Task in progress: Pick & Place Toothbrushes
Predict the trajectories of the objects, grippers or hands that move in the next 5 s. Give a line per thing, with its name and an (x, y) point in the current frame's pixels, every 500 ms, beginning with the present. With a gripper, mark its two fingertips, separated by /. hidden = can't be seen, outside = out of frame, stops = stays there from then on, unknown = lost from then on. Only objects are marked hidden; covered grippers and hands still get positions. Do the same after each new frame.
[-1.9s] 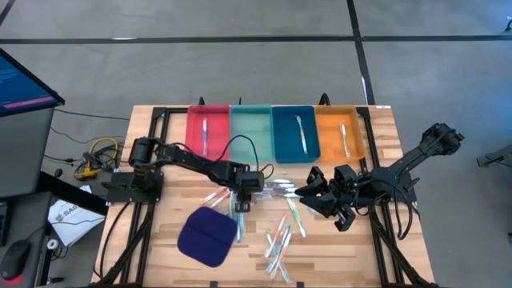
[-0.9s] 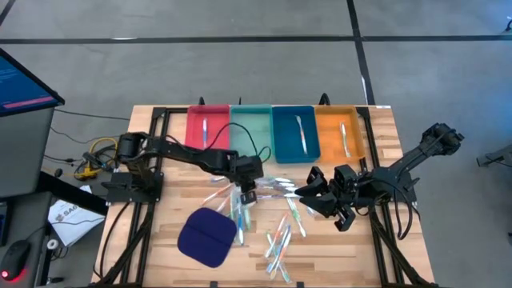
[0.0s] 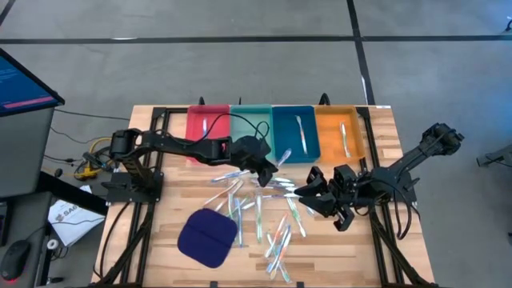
grey wrapped toothbrush: (271, 170) (273, 155) (263, 147) (259, 155) (261, 152) (262, 152) (262, 152) (262, 153) (262, 155) (262, 156) (263, 128)
green wrapped toothbrush: (258, 218) (263, 230) stops
robot's left gripper: (276, 169)/(277, 170) (278, 154)/(279, 155) (266, 146)/(265, 147) (267, 155)/(267, 157) (268, 151)/(268, 152) (268, 150)/(268, 151) (268, 151)/(268, 152) (268, 151)/(268, 152) (268, 153)/(268, 156) (257, 143)/(257, 151) (241, 136)/(241, 143)
robot's right gripper: (299, 200)/(295, 193) (299, 200)/(295, 193) (288, 193)/(285, 187) (279, 171)/(276, 161) (267, 175)/(265, 165) (253, 175)/(251, 164) (254, 172)/(253, 166) (253, 170)/(253, 168) (253, 171)/(253, 170) (255, 171)/(255, 169) (258, 140)/(260, 140)

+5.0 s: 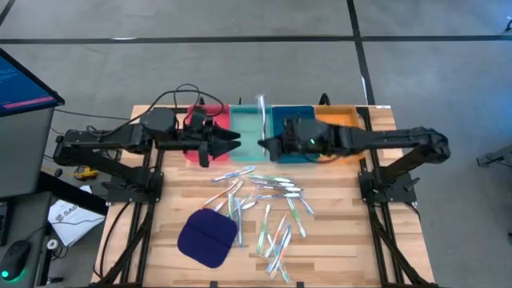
grey wrapped toothbrush: (263, 128) (253, 120) (248, 125) (246, 133) (246, 134) (246, 134) (247, 132) (247, 130) (248, 128) (248, 128) (243, 136)
robot's left gripper: (241, 136)/(241, 143) (234, 153)/(233, 161) (221, 153)/(219, 161) (221, 156)/(219, 165) (221, 156)/(219, 164) (221, 154)/(219, 163) (221, 154)/(219, 163) (220, 158)/(218, 167) (220, 155)/(219, 164) stops
robot's right gripper: (258, 140)/(260, 140) (249, 130)/(251, 130) (247, 134)/(250, 134) (244, 140)/(246, 139) (244, 136)/(247, 137) (243, 139)/(246, 139) (241, 138)/(244, 138) (243, 140)/(245, 140) (251, 130)/(253, 130) (250, 135)/(252, 135) (243, 146)/(245, 146)

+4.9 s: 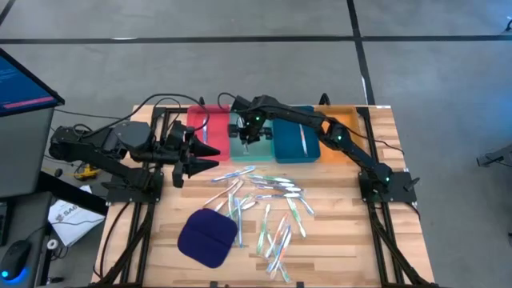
robot's left gripper: (220, 153)/(219, 163) (220, 154)/(219, 163) (220, 154)/(219, 163) (220, 155)/(219, 164) (220, 155)/(219, 164) (220, 154)/(219, 164) (221, 153)/(219, 163) (243, 150)/(244, 158) (272, 151)/(272, 158) stops
robot's right gripper: (243, 145)/(246, 145) (241, 146)/(243, 146) (237, 144)/(242, 145) (235, 145)/(243, 146) (231, 132)/(240, 133) (235, 106)/(240, 105) (242, 124)/(246, 119) (269, 159)/(271, 148) (308, 174)/(309, 162) (318, 185)/(315, 175) (334, 162)/(327, 154)

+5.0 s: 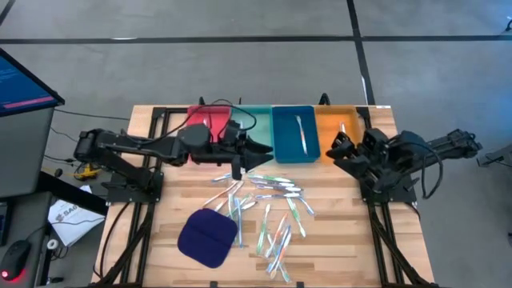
robot's left gripper: (273, 150)/(273, 156) (249, 158)/(252, 164) (241, 199)/(243, 206) (241, 219)/(248, 221) (236, 220)/(243, 222) (239, 224)/(246, 226) (238, 224)/(245, 225) (236, 223)/(243, 225) (237, 219)/(244, 221) (235, 220)/(242, 221) (238, 219)/(240, 220)
robot's right gripper: (334, 162)/(327, 154) (329, 164)/(323, 157) (325, 169)/(319, 162) (324, 172)/(318, 167) stops

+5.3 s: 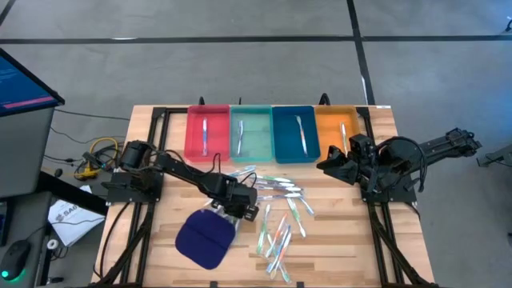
blue wrapped toothbrush: (239, 218) (253, 200) (262, 189) (265, 184) (269, 180) (269, 179) (270, 178) (270, 178) (270, 178) (272, 176) (282, 168)
robot's left gripper: (241, 216)/(241, 217) (254, 202)/(254, 202) (271, 180)/(271, 180) stops
robot's right gripper: (323, 172)/(317, 167) (326, 170)/(319, 165) (307, 169)/(303, 165) (283, 185)/(281, 184) (279, 187)/(276, 185) (273, 183)/(271, 180) (265, 193)/(263, 189) (266, 195)/(265, 194) (266, 195)/(266, 195) (267, 194)/(267, 194) (279, 188)/(278, 187)

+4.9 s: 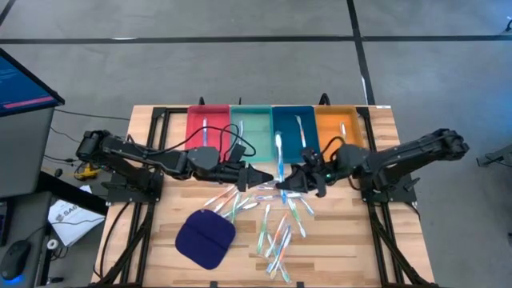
blue wrapped toothbrush: (281, 168) (287, 166) (294, 163) (300, 161) (298, 162) (301, 155) (292, 168) (283, 186) (282, 191) (280, 191) (274, 189)
robot's left gripper: (272, 177)/(273, 178) (273, 178)/(273, 179) (275, 169)/(274, 169) (274, 168)/(274, 168) (274, 161)/(274, 161) (274, 153)/(274, 152) (271, 173)/(270, 169) (269, 181)/(269, 177) (274, 188)/(274, 184) (275, 186)/(276, 177) (276, 183)/(277, 174)
robot's right gripper: (277, 187)/(276, 187) (284, 187)/(283, 187) (292, 178)/(292, 178) (292, 179)/(291, 178) (291, 181)/(290, 181) (290, 176)/(290, 174) (294, 163)/(294, 162) (287, 174)/(287, 173) (287, 174)/(288, 173) (286, 167)/(286, 166) (280, 168)/(280, 167)

